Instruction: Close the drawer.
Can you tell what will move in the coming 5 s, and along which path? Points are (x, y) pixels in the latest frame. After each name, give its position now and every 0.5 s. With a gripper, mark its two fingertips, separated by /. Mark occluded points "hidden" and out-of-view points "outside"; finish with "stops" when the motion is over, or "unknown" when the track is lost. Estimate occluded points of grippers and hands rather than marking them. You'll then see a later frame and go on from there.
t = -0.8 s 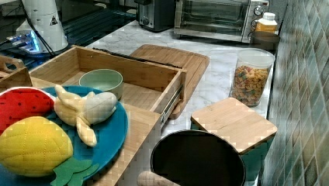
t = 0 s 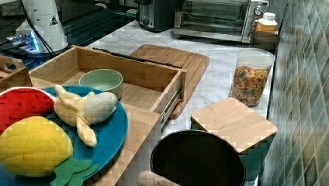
wooden drawer with black handle: (109, 85) (109, 85) (109, 85) (109, 85) (109, 85) (109, 85) (109, 85) (108, 87) (101, 93) (93, 99) (81, 110)
light green bowl: (101, 85) (101, 85) (101, 85) (101, 85) (101, 85) (101, 85) (101, 85) (100, 86) (92, 92) (84, 99) hidden
robot gripper: outside outside (175, 21)/(177, 20) (169, 37)/(172, 36) (164, 49)/(167, 48) (160, 56)/(163, 55) (152, 61)/(155, 60) (143, 65)/(146, 64) (130, 71)/(133, 70) (122, 76)/(125, 75) (110, 87)/(113, 86)

